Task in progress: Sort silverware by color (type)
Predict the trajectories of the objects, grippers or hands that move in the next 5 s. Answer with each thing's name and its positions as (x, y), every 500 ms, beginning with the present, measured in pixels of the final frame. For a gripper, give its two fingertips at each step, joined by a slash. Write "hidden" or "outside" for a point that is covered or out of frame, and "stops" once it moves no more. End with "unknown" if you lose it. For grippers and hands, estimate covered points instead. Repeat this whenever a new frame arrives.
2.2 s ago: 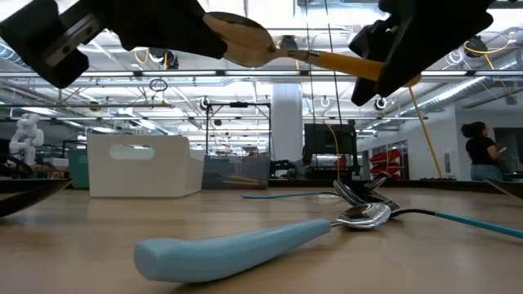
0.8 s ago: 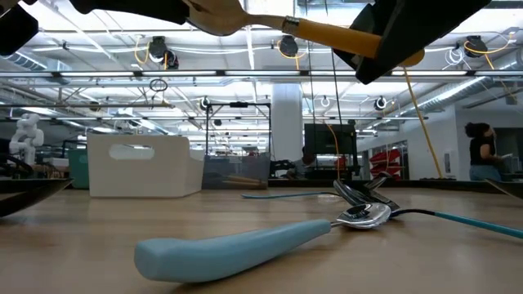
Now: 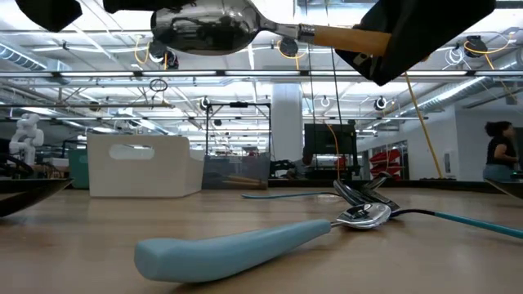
yellow-handled spoon: (286, 34) (277, 79) (283, 97) (266, 90) (248, 82) (246, 110) (244, 132) (245, 139) (242, 153) (242, 160) (239, 161)
robot's left gripper: outside/(223, 11) (241, 9)/(237, 24) outside (210, 10)/outside (191, 3)/outside (194, 16)/(194, 4) stops
robot's right gripper: (390, 76)/(387, 79) (363, 115)/(361, 116) (336, 113)/(335, 112) (309, 112)/(309, 111) (270, 93)/(271, 92) (265, 126)/(265, 125) (275, 128)/(275, 127) (272, 131)/(271, 129) (265, 148)/(265, 146) stops

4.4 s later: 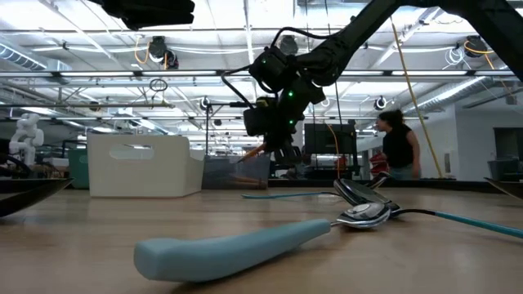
yellow-handled spoon: (243, 159) (240, 161) (237, 162) (234, 162) (239, 166) (240, 167) (236, 170) stops
robot's right gripper: (265, 151)/(264, 148) (265, 152)/(263, 146) (260, 148)/(257, 135) (259, 149)/(255, 137) (267, 137)/(266, 135) (280, 140)/(280, 139) (266, 153)/(266, 153) (267, 129)/(267, 129) (305, 73)/(305, 73) (369, 43)/(369, 43) (353, 82)/(353, 82)

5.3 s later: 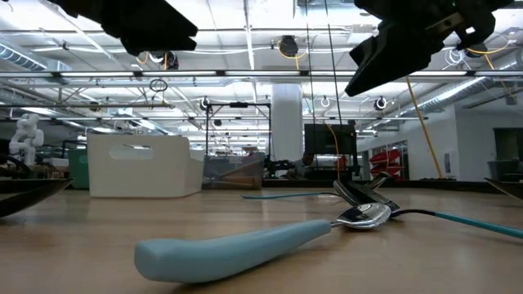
teal-handled spoon: (512, 189) (512, 189) (512, 189) (512, 189) (512, 189) (512, 189) (512, 189) (512, 189) (512, 189) (512, 189) (498, 175)
robot's left gripper: (197, 46)/(197, 33) (201, 55)/(203, 44) (201, 55)/(203, 44) (201, 54)/(202, 45) (201, 55)/(202, 45) (201, 55)/(203, 45) (201, 55)/(203, 44) (201, 55)/(203, 44) (202, 51)/(205, 39) stops
robot's right gripper: (349, 94)/(349, 94) (355, 125)/(355, 125) (365, 129)/(365, 129) (427, 117)/(427, 117) (521, 123)/(521, 123) outside outside outside outside outside outside

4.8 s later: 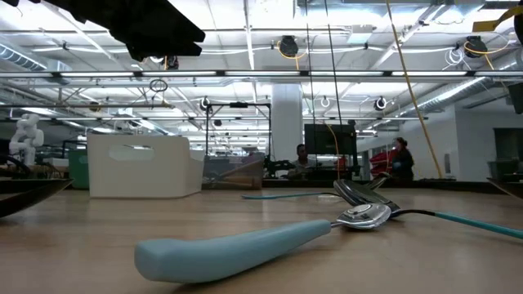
teal-handled spoon: (513, 189) (476, 152) (438, 115) (398, 74) (361, 32) (363, 26) (379, 21) (378, 19) hidden hidden hidden
robot's left gripper: (202, 51)/(205, 38) (203, 52)/(205, 39) (205, 54)/(210, 41) (206, 48)/(210, 33) (232, 39)/(242, 24) (325, 35)/(364, 22) (344, 41)/(392, 24) (350, 51)/(398, 33) (367, 45)/(399, 30) (378, 42)/(386, 38) (378, 54)/(379, 54)
robot's right gripper: outside outside (473, 150)/(472, 150) (383, 62)/(383, 62) (346, 11)/(346, 11) outside outside outside outside outside outside

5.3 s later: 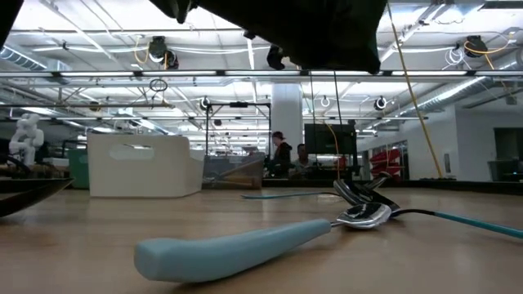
teal-handled spoon: hidden (367, 29) (372, 18) (379, 9) hidden hidden hidden hidden hidden hidden (116, 114)
robot's left gripper: (373, 65)/(373, 65) (360, 81)/(360, 81) (364, 68)/(369, 66) (374, 5)/outside outside outside outside outside (171, 37)/(171, 37) (111, 95)/(111, 95) (97, 116)/(97, 116)

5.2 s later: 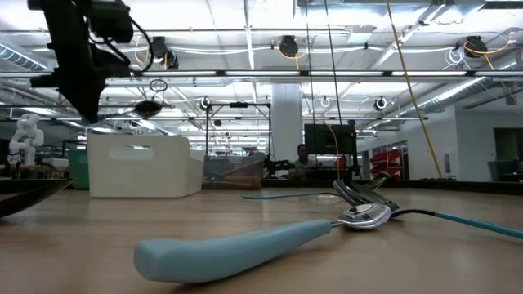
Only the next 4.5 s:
teal-handled spoon: (116, 114) (119, 137) (120, 143) (121, 148) hidden hidden hidden hidden hidden hidden
robot's left gripper: (92, 122)/(92, 122) (93, 137)/(94, 137) (93, 148)/(94, 148) (91, 148)/(91, 148) (91, 148)/(93, 148) (98, 147)/(100, 147) (97, 145)/(102, 147) (103, 142)/(111, 145) (133, 125)/(139, 127) (132, 103)/(134, 103)

